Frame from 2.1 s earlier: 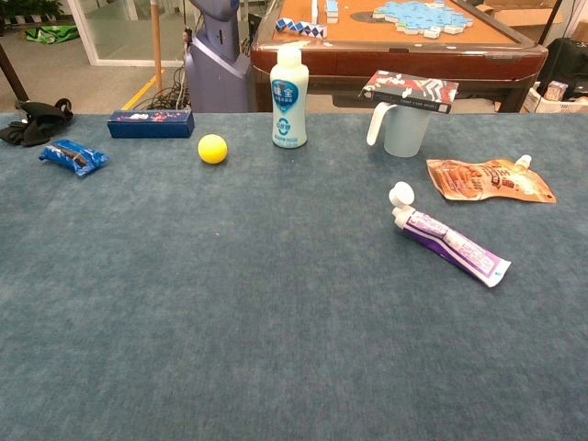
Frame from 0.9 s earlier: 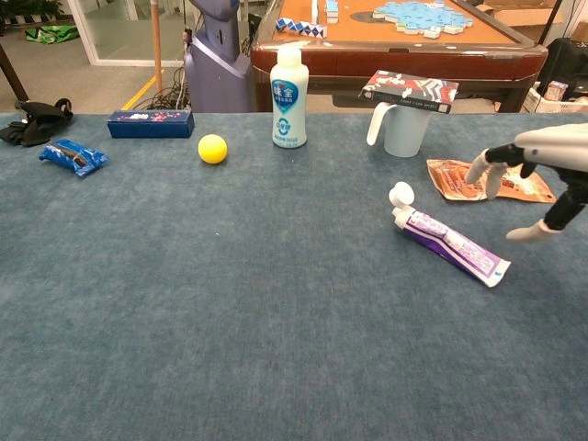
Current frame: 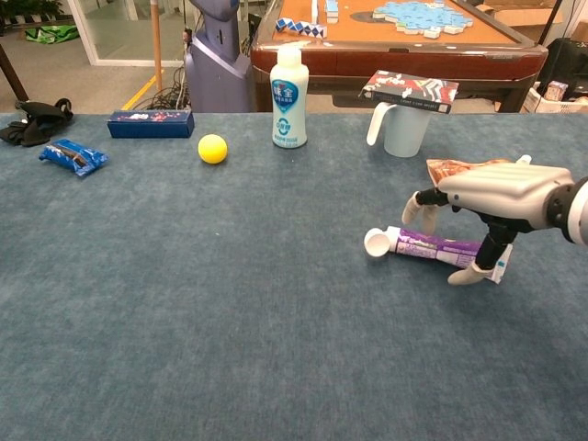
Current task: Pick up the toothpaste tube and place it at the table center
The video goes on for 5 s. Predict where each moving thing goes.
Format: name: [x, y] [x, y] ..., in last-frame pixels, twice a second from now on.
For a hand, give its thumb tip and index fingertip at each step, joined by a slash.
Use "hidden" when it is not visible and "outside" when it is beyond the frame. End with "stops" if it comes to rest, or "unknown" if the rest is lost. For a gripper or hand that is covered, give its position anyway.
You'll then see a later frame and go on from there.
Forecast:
purple and white toothpaste tube: [439, 251] [442, 238] [442, 239] [442, 240] [442, 241] [431, 232] [403, 204] [352, 189] [323, 201] [318, 200] [318, 193]
left robot hand: outside outside outside outside outside outside [0, 193]/[70, 116] [101, 194]/[181, 136] [174, 211]/[259, 161] [174, 223]/[255, 173] [166, 230]/[245, 178]
right robot hand: [450, 280]/[405, 221] [447, 261]/[413, 209] [431, 251]/[408, 212] [433, 251]/[420, 226] [435, 247]/[428, 227] [423, 238]/[413, 218] [397, 211]/[384, 189] [348, 195]/[329, 173] [320, 207]/[302, 185] [315, 206]/[298, 186] [317, 198]/[300, 178]

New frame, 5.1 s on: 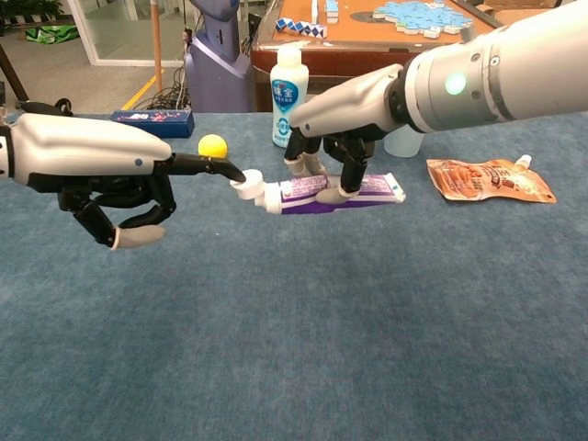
purple and white toothpaste tube: [318, 192] [317, 185] [311, 184] [275, 196] [211, 203] [153, 197] [129, 187] [126, 186] [126, 188] [192, 216] [262, 249]
left robot hand: [164, 232]/[243, 179] [163, 228]/[239, 178] [137, 190]/[196, 127] [62, 67]/[144, 51] [39, 0]/[136, 15] [73, 0]/[154, 13] [108, 0]/[174, 19] [124, 3]/[184, 25] [131, 11]/[190, 36] [99, 8]/[163, 32] [66, 20]/[132, 39]
right robot hand: [317, 197]/[300, 176] [314, 188]/[297, 166] [309, 186]/[295, 161] [277, 199]/[268, 169] [212, 209]/[211, 177] [153, 203]/[160, 174] [127, 191]/[137, 164] [121, 189]/[134, 161] [119, 189]/[133, 163] [186, 218]/[187, 191] [264, 249]/[238, 204]

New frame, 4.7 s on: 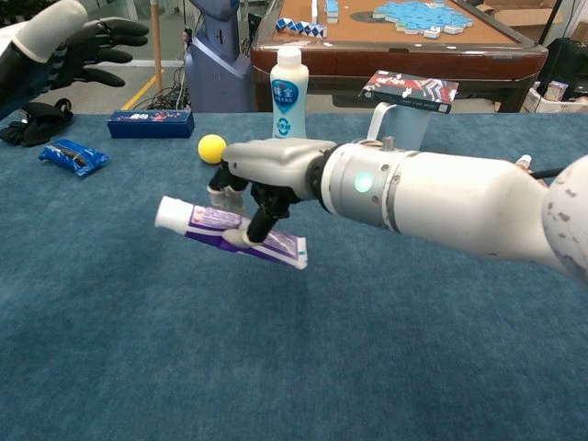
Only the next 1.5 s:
purple and white toothpaste tube: [231, 232] [283, 261] [294, 265] [294, 265]
left robot hand: [82, 7]/[148, 30] [56, 28]/[121, 44] [26, 56]/[72, 53] outside
right robot hand: [224, 235]/[218, 207] [291, 258]/[251, 201] [392, 203]/[349, 123] outside

